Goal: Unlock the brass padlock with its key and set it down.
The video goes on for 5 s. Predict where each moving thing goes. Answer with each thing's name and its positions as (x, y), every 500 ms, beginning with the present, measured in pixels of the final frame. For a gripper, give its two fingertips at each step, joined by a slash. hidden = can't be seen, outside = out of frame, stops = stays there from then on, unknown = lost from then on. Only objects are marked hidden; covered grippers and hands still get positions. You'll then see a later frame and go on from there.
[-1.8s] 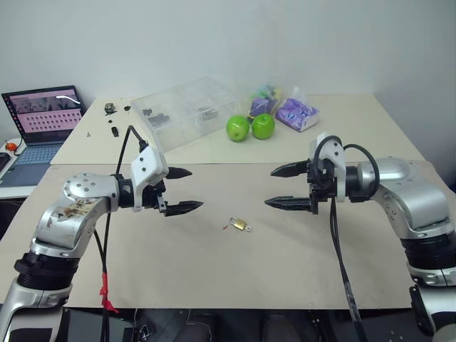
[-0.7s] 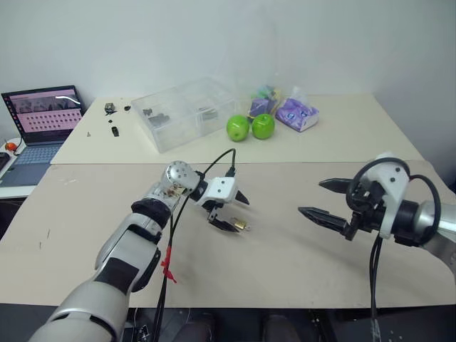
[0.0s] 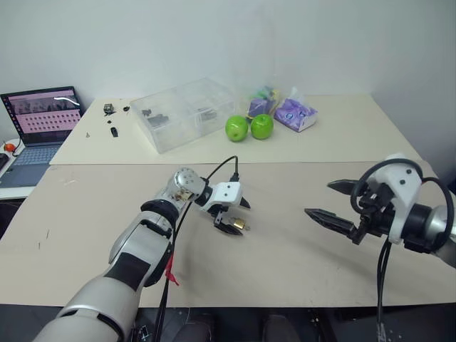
brass padlock: (237, 223) (237, 223) (237, 224) (236, 220) (229, 217) (222, 214) (215, 221) stops
small silver key: (247, 228) (246, 227) (246, 228) (244, 222) (236, 217) (229, 212) (223, 225) stops
left gripper: (251, 208)/(243, 235) (249, 212)/(239, 237) (246, 219)/(241, 233) (243, 218)/(240, 227) (236, 215)/(233, 224) (229, 212)/(227, 221) (219, 215)/(219, 229) (218, 211)/(220, 232) (216, 214)/(218, 231) (215, 218)/(217, 229) (217, 213)/(219, 231)
right gripper: (327, 185)/(304, 210) (330, 188)/(307, 212) (334, 188)/(310, 212) (324, 188)/(303, 214) (298, 188)/(283, 218) (272, 189)/(263, 222) (269, 187)/(260, 222) (271, 185)/(262, 219) (272, 183)/(263, 218) stops

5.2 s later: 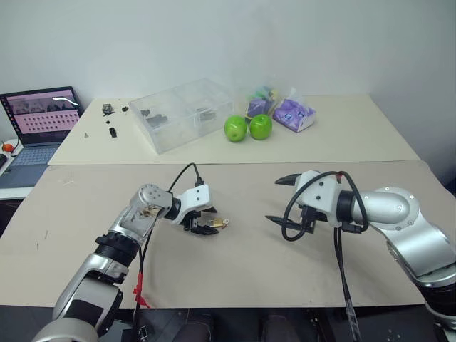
brass padlock: (216, 223) (219, 223) (218, 223) (219, 222) (234, 194) (233, 204) (236, 211) (250, 211) (252, 212) (252, 210) (254, 205)
small silver key: (226, 222) (229, 222) (228, 222) (228, 223) (242, 195) (242, 206) (246, 213) (260, 213) (262, 214) (262, 211) (263, 207)
left gripper: (217, 212)/(219, 232) (223, 212)/(225, 233) (225, 212)/(227, 233) (225, 218)/(227, 229) (241, 192)/(244, 200) (241, 204)/(242, 211) (243, 212)/(243, 219) (258, 211)/(257, 218) (260, 212)/(259, 220) (259, 210)/(259, 218) (262, 205)/(260, 215)
right gripper: (274, 182)/(265, 217) (275, 182)/(266, 215) (277, 180)/(267, 214) (278, 181)/(268, 214) (277, 183)/(269, 217) (273, 188)/(266, 223) (265, 195)/(264, 229) (261, 197)/(260, 215) (261, 197)/(259, 216) (260, 207)/(259, 214) (262, 206)/(261, 209)

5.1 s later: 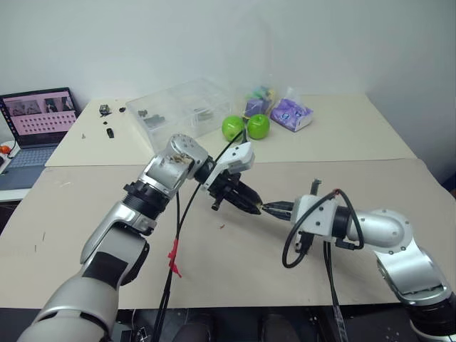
brass padlock: (254, 204) (257, 201) (261, 203) (264, 203) (256, 210) (251, 217) stops
small silver key: (264, 207) (266, 201) (273, 203) (276, 202) (268, 211) (262, 220) (265, 224) stops
left gripper: (262, 204)/(261, 214) (265, 198)/(263, 208) (269, 201)/(270, 210) (274, 202)/(274, 209) (265, 210)/(265, 218) (259, 218)/(258, 226) (262, 221)/(260, 229) (261, 220)/(259, 229) stops
right gripper: (262, 205)/(261, 208) (265, 196)/(264, 203) (269, 183)/(267, 208) (266, 188)/(265, 222) (264, 194)/(262, 228) (262, 199)/(259, 232) (259, 200)/(257, 229) (257, 217)/(257, 225) stops

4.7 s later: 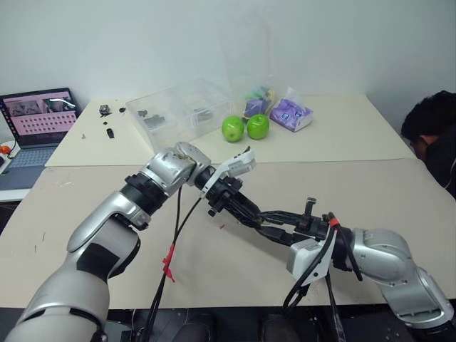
brass padlock: (254, 219) (254, 219) (254, 219) (247, 215) (252, 212) (256, 208) (256, 206) (257, 204) (262, 196) (259, 197) (248, 204)
small silver key: (265, 223) (265, 223) (265, 223) (259, 218) (264, 215) (269, 212) (270, 208) (271, 204) (276, 195) (273, 197) (262, 203)
left gripper: (262, 218)/(261, 228) (263, 217)/(261, 228) (263, 217)/(261, 228) (264, 210)/(259, 236) (257, 193)/(255, 210) (250, 177)/(251, 185) (252, 191)/(251, 196) (254, 200)/(252, 205) (254, 200)/(254, 204) (237, 191)/(239, 197) (219, 189)/(219, 208)
right gripper: (256, 215)/(255, 227) (255, 218)/(254, 227) (255, 217)/(254, 227) (252, 213)/(252, 223) (256, 209)/(255, 218) (261, 206)/(259, 214) (262, 203)/(260, 211) (263, 199)/(261, 207) (267, 190)/(266, 199) (264, 192)/(263, 200) (253, 198)/(252, 206)

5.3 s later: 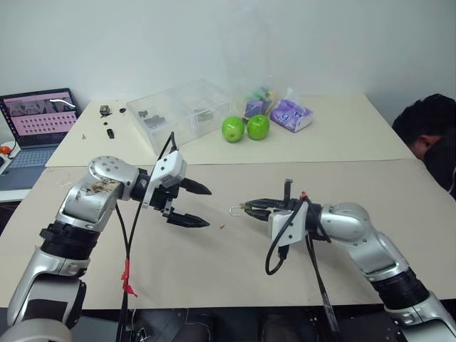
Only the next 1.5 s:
brass padlock: (241, 209) (240, 212) (244, 216) (249, 219)
small silver key: (254, 207) (251, 209) (255, 213) (260, 217)
right gripper: (245, 203)/(244, 210) (243, 206)/(244, 212) (257, 203)/(258, 218) (275, 198)/(276, 223)

